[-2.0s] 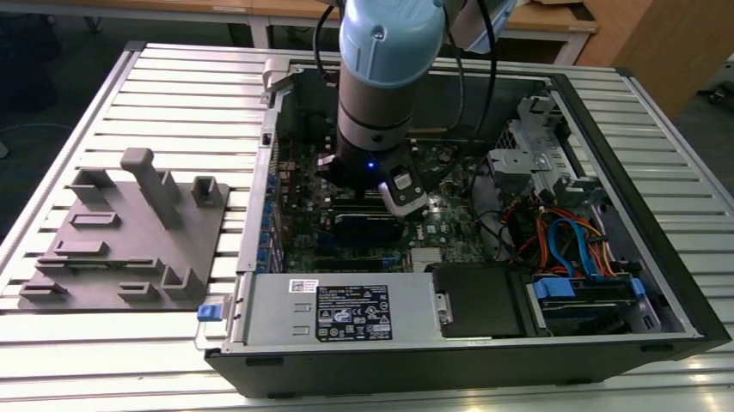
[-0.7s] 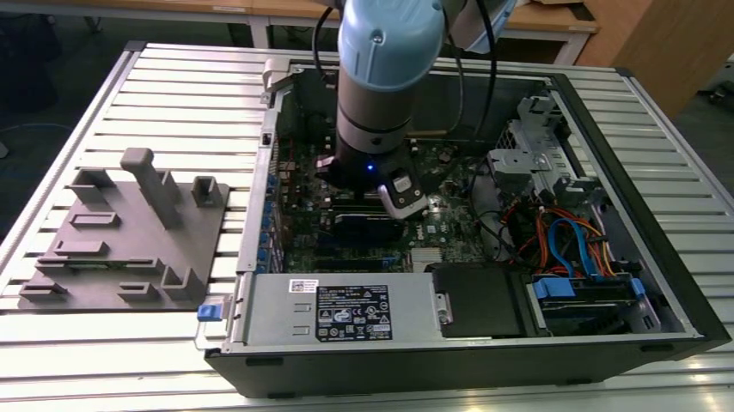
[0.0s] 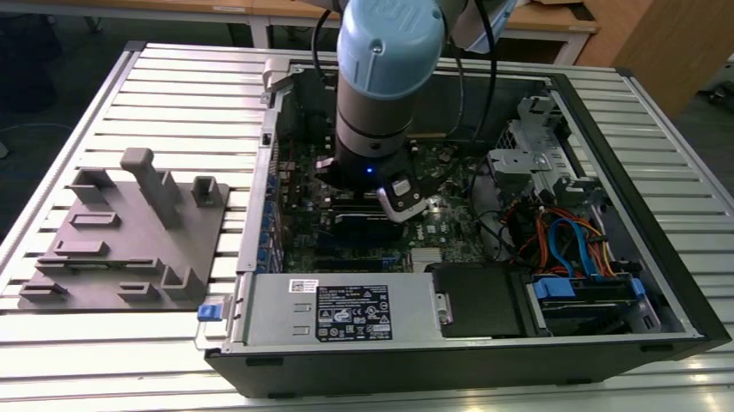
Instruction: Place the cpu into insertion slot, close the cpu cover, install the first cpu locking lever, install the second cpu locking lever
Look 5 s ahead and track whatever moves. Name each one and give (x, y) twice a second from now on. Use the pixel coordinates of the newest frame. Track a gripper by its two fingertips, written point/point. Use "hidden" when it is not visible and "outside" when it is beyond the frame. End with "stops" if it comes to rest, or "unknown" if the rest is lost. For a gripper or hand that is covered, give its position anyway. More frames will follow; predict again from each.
gripper: (358, 203)/(358, 203) (358, 203)/(358, 203) (357, 201)/(357, 201) (357, 200)/(357, 200) (357, 199)/(357, 199) (356, 200)/(356, 200) (355, 200)/(355, 200) (354, 199)/(354, 199) (354, 193)/(353, 193) (354, 184)/(354, 184) (355, 176)/(354, 176)

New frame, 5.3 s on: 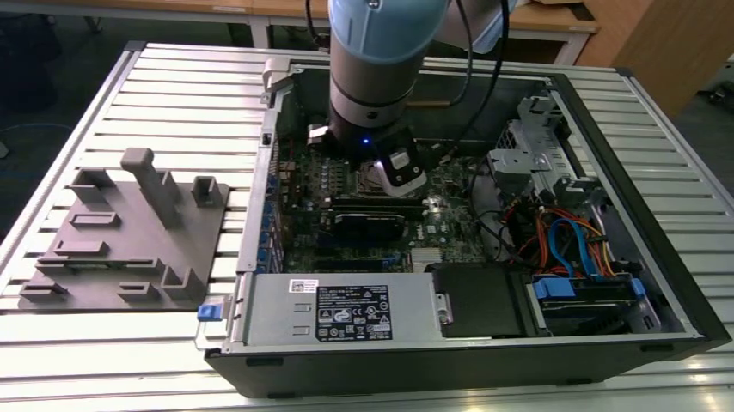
gripper: (355, 174)/(355, 174) (355, 174)/(355, 174) (355, 174)/(354, 174) (355, 174)/(355, 174) (358, 174)/(358, 174) (357, 172)/(357, 172) (358, 180)/(358, 180) (359, 185)/(359, 185) (366, 185)/(366, 185) stops

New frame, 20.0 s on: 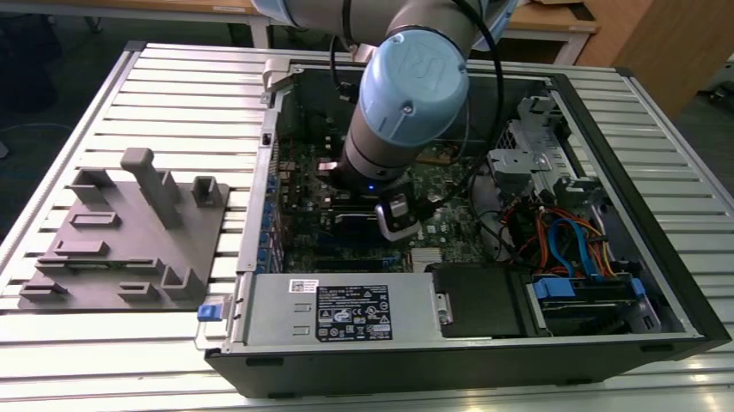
gripper: (355, 201)/(355, 201) (355, 201)/(355, 201) (354, 200)/(354, 200) (354, 200)/(353, 200) (353, 198)/(353, 198) (353, 198)/(353, 198) (353, 198)/(353, 198) (354, 198)/(353, 198) (354, 198)/(353, 198) (354, 192)/(354, 192) (354, 186)/(354, 186)

